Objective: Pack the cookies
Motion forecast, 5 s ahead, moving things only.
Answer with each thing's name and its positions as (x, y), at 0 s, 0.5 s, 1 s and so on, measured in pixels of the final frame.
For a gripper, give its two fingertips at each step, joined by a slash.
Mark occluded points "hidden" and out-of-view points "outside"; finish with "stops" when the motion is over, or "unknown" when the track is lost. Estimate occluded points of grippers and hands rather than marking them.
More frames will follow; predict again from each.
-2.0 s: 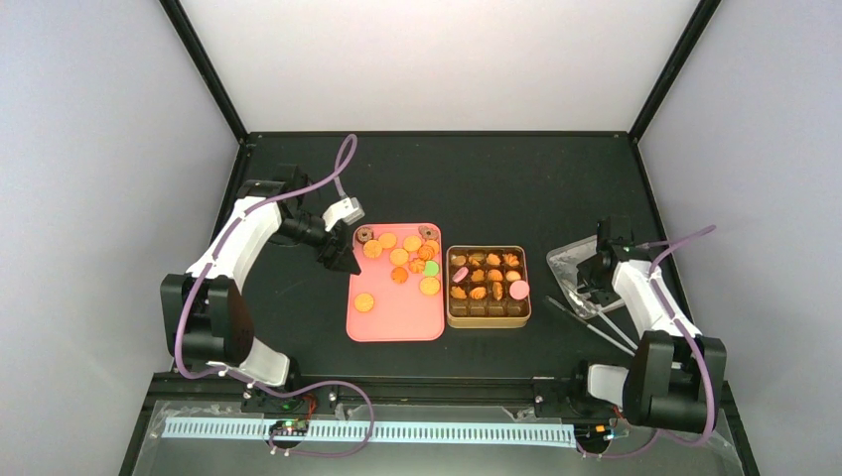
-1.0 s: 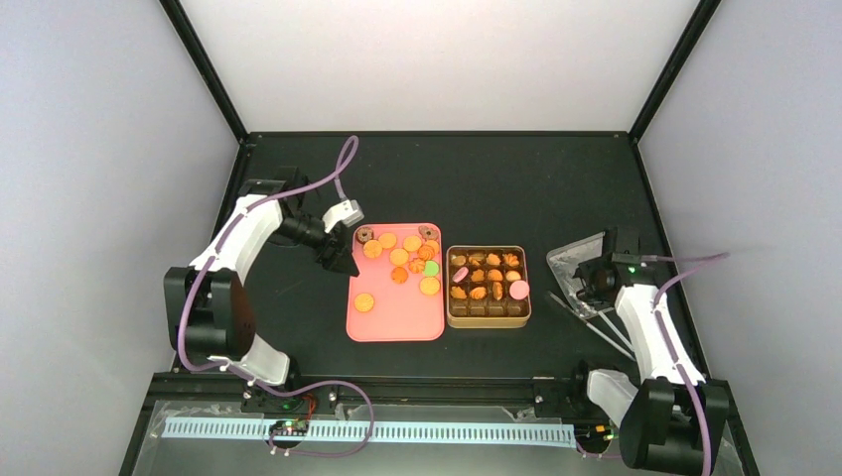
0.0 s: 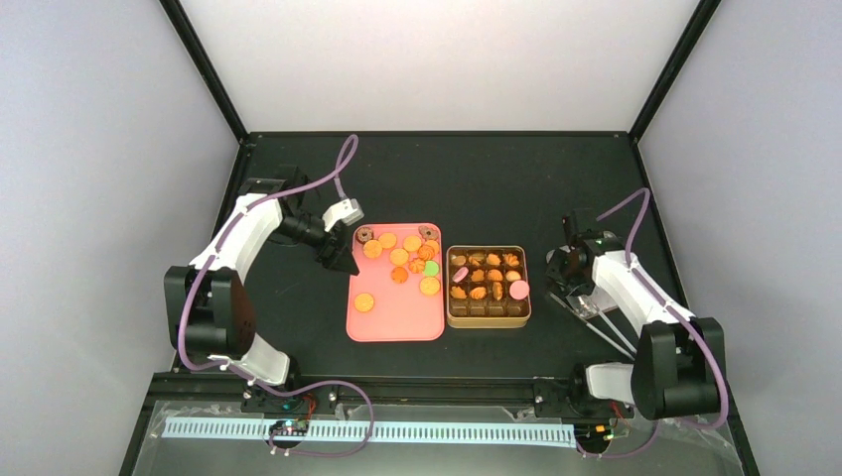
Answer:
metal tongs with white handles: (595, 323) (595, 323) (595, 323) (596, 323) (598, 324) (599, 324) (599, 323) (602, 327) (585, 316) (568, 294) (549, 278)
right gripper: (551, 285)/(567, 296) (547, 289)/(563, 298) (542, 278)/(558, 288) (544, 281)/(561, 287) (544, 281)/(561, 286) (555, 277)/(573, 282) (560, 277)/(578, 281) (560, 279)/(579, 283) (563, 272)/(581, 276) (560, 242)/(577, 246) (550, 227)/(567, 232)

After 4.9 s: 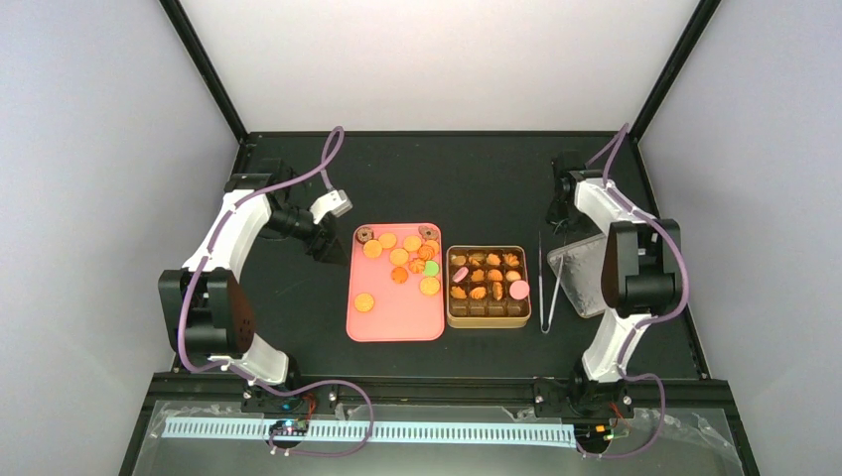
metal tongs with white handles: (550, 279) (542, 276) (542, 276) (542, 275) (541, 264) (520, 242) (425, 248) (387, 261) (390, 277) (380, 274) (380, 271)
silver tin lid: (588, 276) (588, 275) (589, 275) (590, 282) (586, 304) stops
left gripper: (349, 262)/(345, 264) (349, 262)/(345, 264) (349, 262)/(345, 264) (349, 262)/(345, 265) (353, 264)/(349, 267) (366, 262)/(361, 267) (380, 241)/(371, 257) (376, 257)/(371, 273) (367, 242)/(367, 263) (358, 235)/(363, 255) (355, 240)/(362, 252)
right gripper: (550, 229)/(567, 233) (549, 220)/(566, 225) (540, 247)/(558, 255) (538, 265)/(556, 270) (534, 251)/(556, 257) (510, 228)/(532, 233) (414, 235)/(434, 230) (373, 252)/(392, 245) (377, 267)/(394, 262) (373, 267)/(387, 264) (376, 260)/(386, 265)

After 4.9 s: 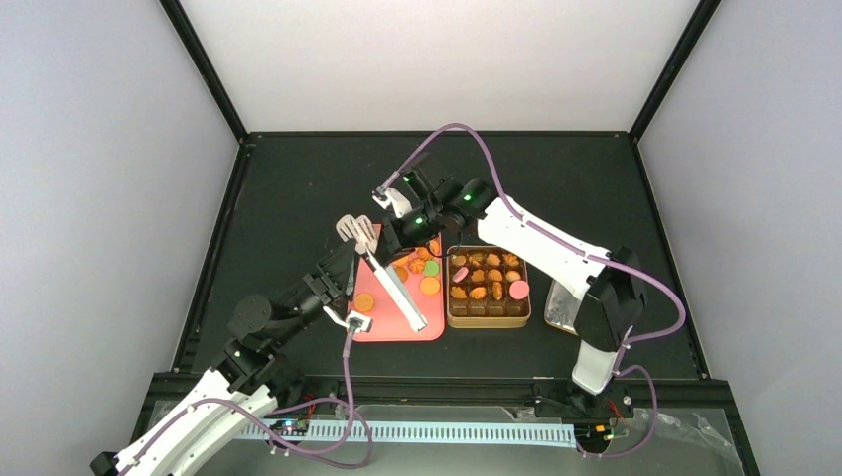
metal tongs with white handles: (380, 271) (380, 275) (385, 267) (398, 263) (411, 261) (409, 256) (406, 251) (406, 247) (407, 243) (401, 245) (394, 255)
left gripper: (354, 241)/(362, 252) (359, 237)/(364, 250) (359, 231)/(365, 248) (379, 242)/(381, 256) (403, 258)/(399, 267) (400, 258)/(396, 268) (397, 259)/(394, 268) (381, 252)/(377, 260) (351, 237)/(347, 244) (335, 231)/(331, 237) (333, 231)/(329, 236)
right gripper: (376, 260)/(387, 264) (371, 256)/(384, 267) (391, 250)/(399, 257) (416, 230)/(414, 259) (436, 211)/(426, 265) (425, 219)/(418, 259) (415, 227)/(409, 253) (407, 232)/(408, 248) (403, 232)/(413, 243) (393, 239)/(408, 248) (385, 255)/(399, 269)

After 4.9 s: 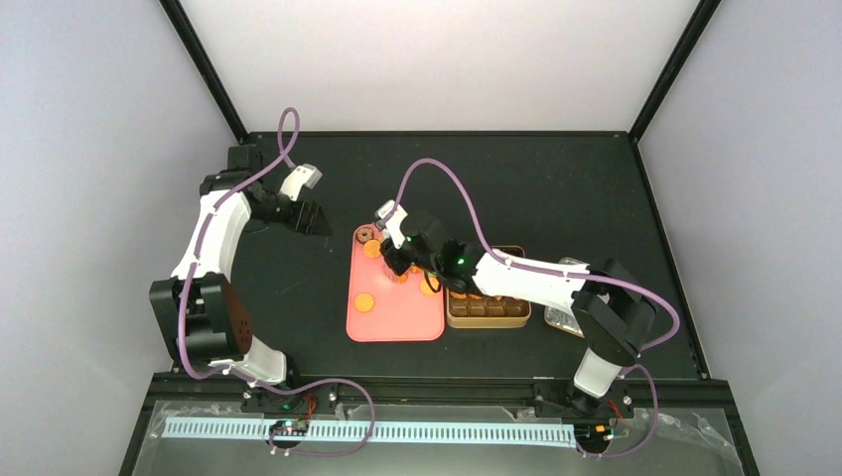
metal tongs with white handles: (393, 255) (397, 258) (398, 276) (398, 274) (399, 273) (404, 267) (414, 262) (409, 270) (401, 276) stops
orange swirl cookie: (399, 275) hidden (401, 297) (402, 298) (403, 298) (404, 301) stops
right gripper: (384, 255)/(399, 268) (388, 258)/(404, 272) (388, 276)/(405, 292) (390, 274)/(406, 290) (391, 272)/(407, 289) (397, 266)/(413, 284) (407, 262)/(423, 281) (401, 269)/(418, 287) (392, 276)/(411, 293) (389, 281)/(408, 298) (389, 283)/(407, 300)

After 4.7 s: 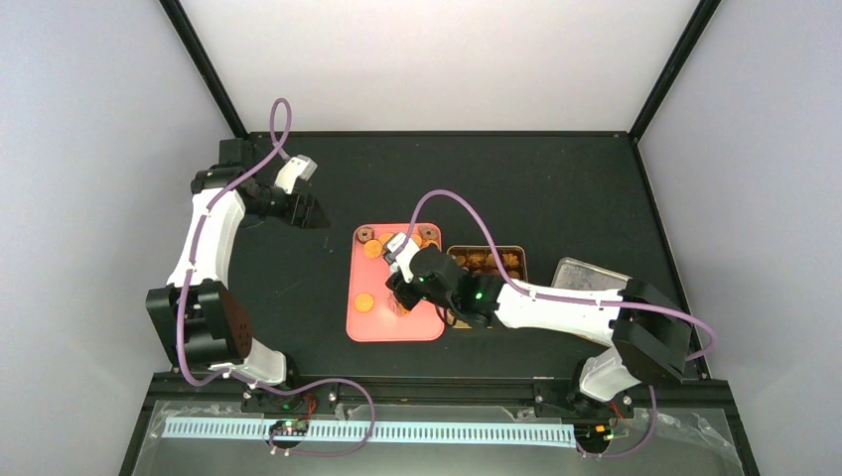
metal tongs with white handles: (397, 283) (399, 281) (397, 284) (407, 278) (434, 262) (461, 278) (459, 280) (438, 251) (415, 235) (407, 240) (400, 244)
orange swirl cookie: (403, 306) (403, 306) (401, 308) (408, 299) (425, 277) (458, 299) (459, 307) stops
right gripper: (388, 284)/(407, 301) (389, 281)/(408, 300) (388, 284)/(407, 302) (399, 277)/(417, 295) (428, 258)/(443, 275) (454, 274)/(469, 294) (453, 276)/(468, 297) (432, 246)/(446, 264) (406, 232)/(422, 248) (395, 235)/(412, 250) (386, 240)/(403, 252)

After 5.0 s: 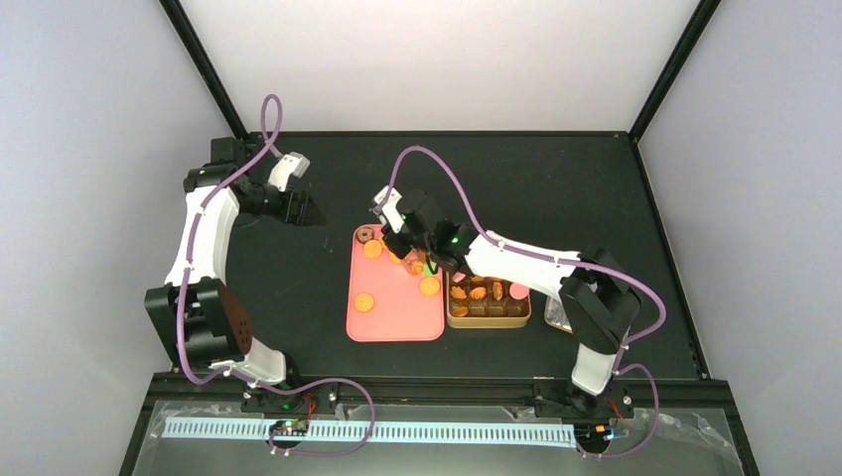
metal tongs with white handles: (400, 245) (400, 245) (409, 233) (399, 247) (397, 247) (403, 251) (405, 253) (405, 257) (398, 261) (392, 266) (395, 268)
orange swirl cookie: (416, 267) (416, 273) (416, 274) (416, 274) (416, 274) (417, 278) (415, 281) (413, 282) (409, 286) stops
right gripper: (385, 241)/(403, 252) (387, 241)/(404, 252) (400, 230)/(416, 247) (387, 242)/(404, 256) (387, 242)/(404, 258) (394, 246)/(411, 263) (396, 248)/(414, 265) (395, 251)/(414, 268) (388, 256)/(407, 272) (383, 261)/(401, 277) (385, 263)/(404, 279)

